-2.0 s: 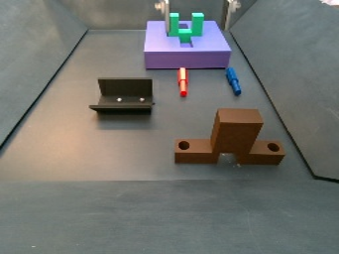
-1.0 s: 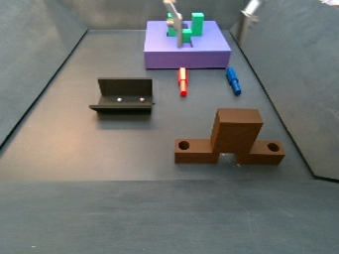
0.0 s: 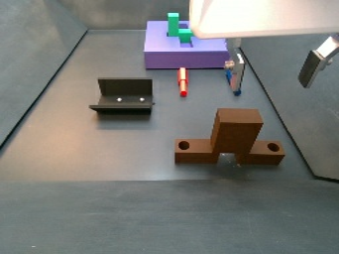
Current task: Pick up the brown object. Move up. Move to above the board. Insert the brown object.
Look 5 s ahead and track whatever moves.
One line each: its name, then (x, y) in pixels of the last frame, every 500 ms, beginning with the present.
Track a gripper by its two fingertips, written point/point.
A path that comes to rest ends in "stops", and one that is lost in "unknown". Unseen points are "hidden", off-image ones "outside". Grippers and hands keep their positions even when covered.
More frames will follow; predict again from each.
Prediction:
brown T-shaped block: (232, 139) (232, 139) (232, 139) (232, 139) (232, 139) (231, 137) (232, 138) (234, 137) (237, 120) (255, 70) (251, 25)
gripper: (235, 85)/(300, 83) (218, 89)/(283, 88) (206, 111)/(264, 109) (205, 122)/(260, 121) (204, 133)/(256, 131) (217, 131)/(240, 131) (216, 133)/(241, 133) (219, 132)/(243, 132) (221, 118)/(247, 118) (246, 41)/(282, 41) outside

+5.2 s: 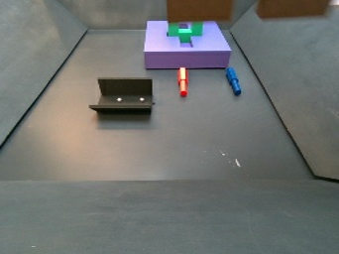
brown T-shaped block: (249, 7) hidden hidden hidden hidden (204, 2) (200, 2) (194, 3) (189, 5) (184, 8) (184, 9)

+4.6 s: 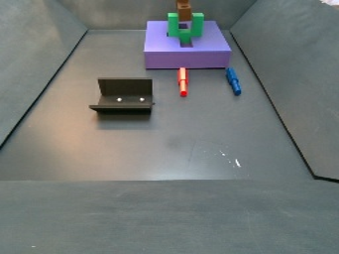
brown T-shaped block: (183, 8) (185, 10) (186, 11) (188, 13) (189, 15) (188, 17) (185, 19) (185, 21) (185, 23) (185, 25) (185, 27)
gripper: outside outside outside outside outside/(190, 3) (187, 1)/(188, 4) (182, 3)/(183, 7) (184, 7)/(185, 11) (185, 11)/(185, 15) (184, 11)/(184, 15) (182, 17)/(182, 22)

